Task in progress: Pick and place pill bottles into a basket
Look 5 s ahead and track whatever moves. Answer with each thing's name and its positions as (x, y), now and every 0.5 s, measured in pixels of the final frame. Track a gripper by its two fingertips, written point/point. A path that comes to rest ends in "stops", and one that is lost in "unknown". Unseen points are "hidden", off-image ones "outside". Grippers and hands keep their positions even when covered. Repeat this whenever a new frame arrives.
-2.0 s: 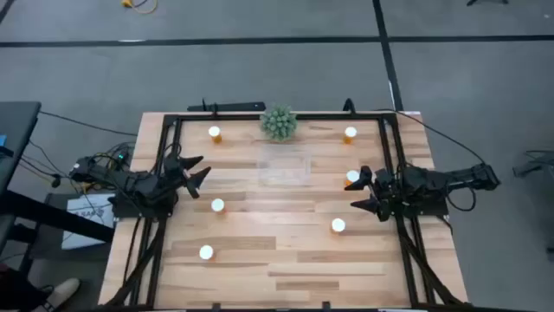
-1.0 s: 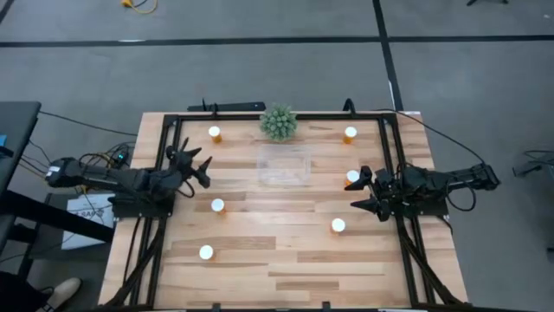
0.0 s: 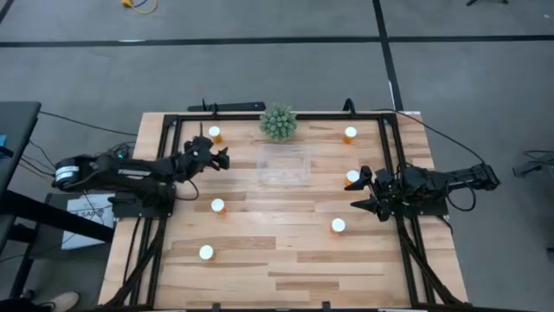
robot's left gripper: (215, 143)/(228, 148) (207, 139)/(222, 143) (204, 138)/(219, 140) (213, 137)/(226, 139) (216, 125)/(230, 128) (212, 126)/(226, 130) (212, 130)/(226, 134) (212, 133)/(226, 137) (211, 136)/(224, 140) stops

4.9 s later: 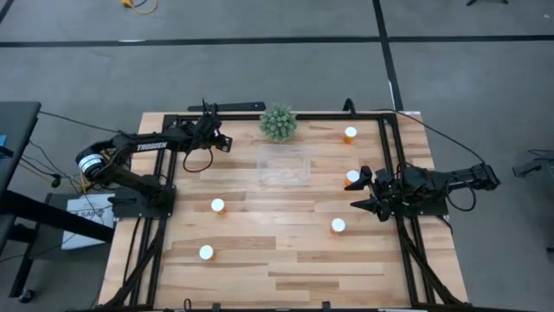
orange pill bottle with white cap: (216, 138) (230, 134) (244, 130) (259, 130) (260, 142) (263, 150) (266, 150) (269, 150) (271, 153) (276, 169) (276, 170)
robot's left gripper: (213, 137)/(222, 139) (221, 136)/(229, 138) (236, 132)/(243, 133) (253, 129)/(258, 130) (258, 143)/(263, 146) (256, 147)/(261, 152) (261, 144)/(266, 151) (266, 146)/(271, 153) (267, 148)/(272, 156) (264, 149)/(270, 159) (268, 145)/(274, 155)

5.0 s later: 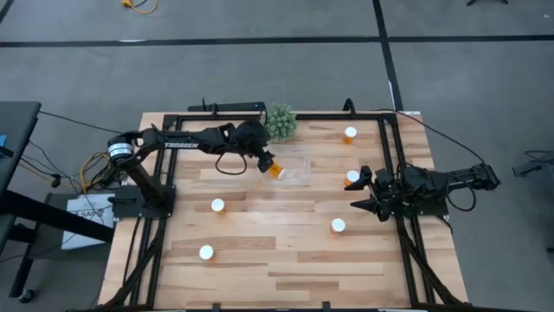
robot's left gripper: (268, 145)/(274, 155) (254, 132)/(260, 144) (233, 143)/(238, 156) (210, 166)/(213, 179) (214, 181)/(213, 195) (215, 185)/(213, 199) (204, 167)/(205, 181) (202, 159)/(202, 173) (208, 177)/(206, 190) (215, 184)/(215, 197) (215, 197)/(215, 210)

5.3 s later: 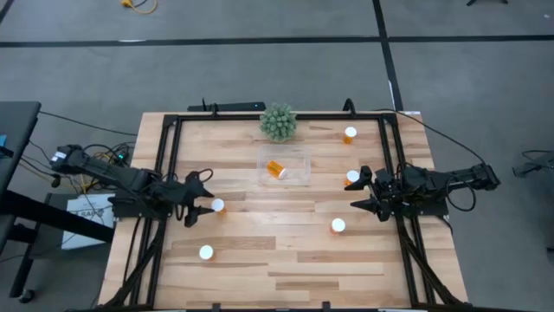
orange pill bottle with white cap: (219, 207) (219, 207) (219, 207) (221, 205) (231, 189) (241, 173) (253, 168) (263, 167) (264, 170) stops
robot's left gripper: (215, 197)/(215, 210) (216, 200)/(216, 213) (221, 202)/(222, 215) (225, 200)/(226, 210) (233, 192)/(236, 201) (241, 166)/(245, 174) (253, 160)/(257, 168) (265, 157)/(269, 166) (265, 163)/(270, 172) (264, 163)/(269, 172) (265, 159)/(273, 168)

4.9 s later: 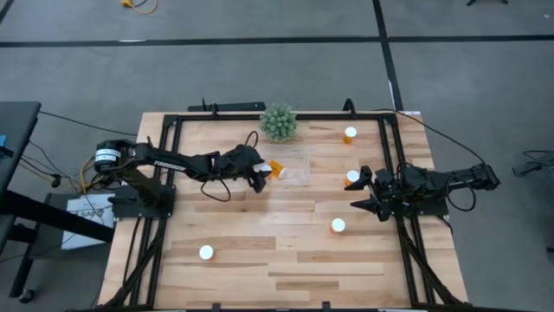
orange pill bottle with white cap: (208, 253) (208, 253) (208, 253) (208, 253) (208, 253) (208, 253) (208, 253) (208, 253) (211, 249) (220, 240) (230, 231)
robot's left gripper: (265, 161)/(272, 171) (272, 160)/(277, 170) (250, 166)/(254, 177) (222, 194)/(221, 206) (203, 226)/(197, 238) (198, 237)/(192, 250) (203, 242)/(197, 257) (209, 245)/(204, 260) (218, 240)/(215, 255) (219, 242)/(217, 251) (235, 227)/(235, 236)

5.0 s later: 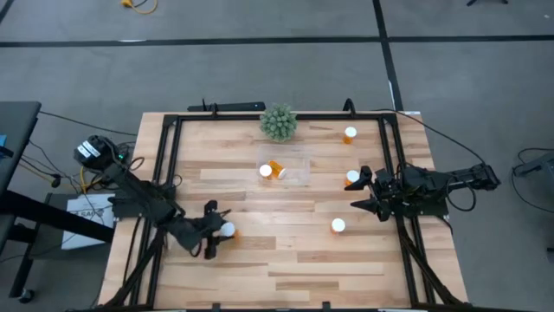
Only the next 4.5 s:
orange pill bottle with white cap: (230, 231) (249, 190) (271, 163) (290, 157) (297, 155) (298, 153) (298, 155) (299, 159) stops
robot's left gripper: (235, 227)/(235, 236) (254, 187)/(257, 195) (274, 157)/(278, 164) (292, 154)/(295, 161) (297, 152)/(301, 159) (298, 150)/(302, 157) (297, 148)/(302, 156) (297, 148)/(303, 158) (303, 146)/(307, 158) (281, 130)/(284, 145)

